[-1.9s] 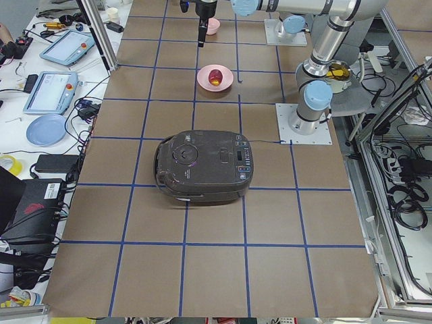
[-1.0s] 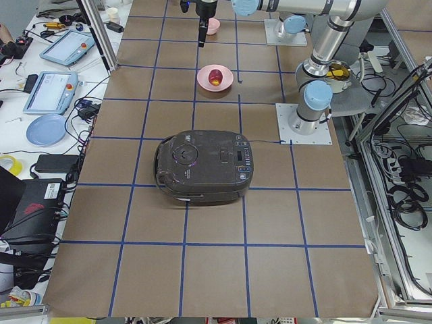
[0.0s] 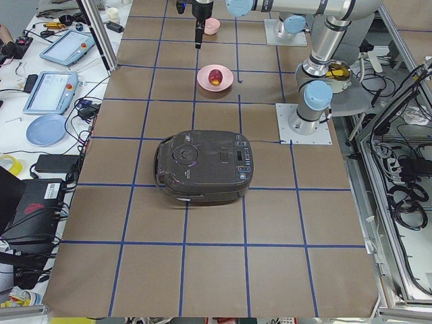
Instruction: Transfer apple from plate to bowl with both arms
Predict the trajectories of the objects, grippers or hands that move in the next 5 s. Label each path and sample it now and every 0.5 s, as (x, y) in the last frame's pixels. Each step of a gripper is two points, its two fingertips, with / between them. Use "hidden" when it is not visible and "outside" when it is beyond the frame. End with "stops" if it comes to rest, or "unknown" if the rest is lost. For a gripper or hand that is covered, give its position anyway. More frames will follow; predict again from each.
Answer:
red apple: (215, 77) (215, 77) (215, 77) (215, 77) (215, 77) (214, 76) (207, 67) (200, 59) stops
small pink bowl: (211, 26) hidden hidden hidden hidden hidden hidden hidden hidden hidden (214, 46)
left gripper: (198, 49)/(198, 46) (201, 59)/(201, 54) (207, 70)/(207, 64) (212, 80)/(212, 72) (213, 83)/(214, 75) (211, 81)/(212, 73) (204, 72)/(205, 65) (198, 64)/(198, 57) stops
right gripper: outside outside outside outside (208, 10)/(207, 6) (209, 24)/(209, 19) (210, 24)/(209, 20) (210, 24)/(210, 21) (211, 29)/(211, 26) (213, 36)/(212, 32) (214, 42)/(214, 38)

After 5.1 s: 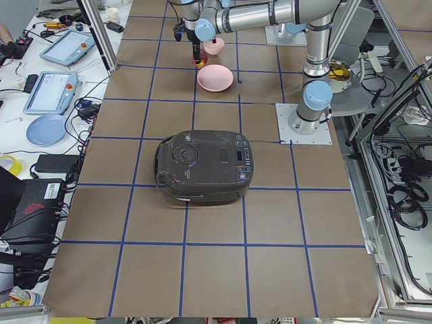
red apple: (200, 59) (200, 52) (202, 46) (210, 42) (215, 42) (216, 46) stops
left gripper: (197, 63)/(198, 57) (199, 57)/(200, 50) (202, 50)/(202, 44) (211, 46)/(210, 40) (217, 45)/(216, 39) (218, 48)/(216, 43) (216, 47)/(214, 41) (213, 43)/(211, 38) (211, 33)/(211, 29) (208, 38)/(208, 34) (206, 43)/(206, 39)

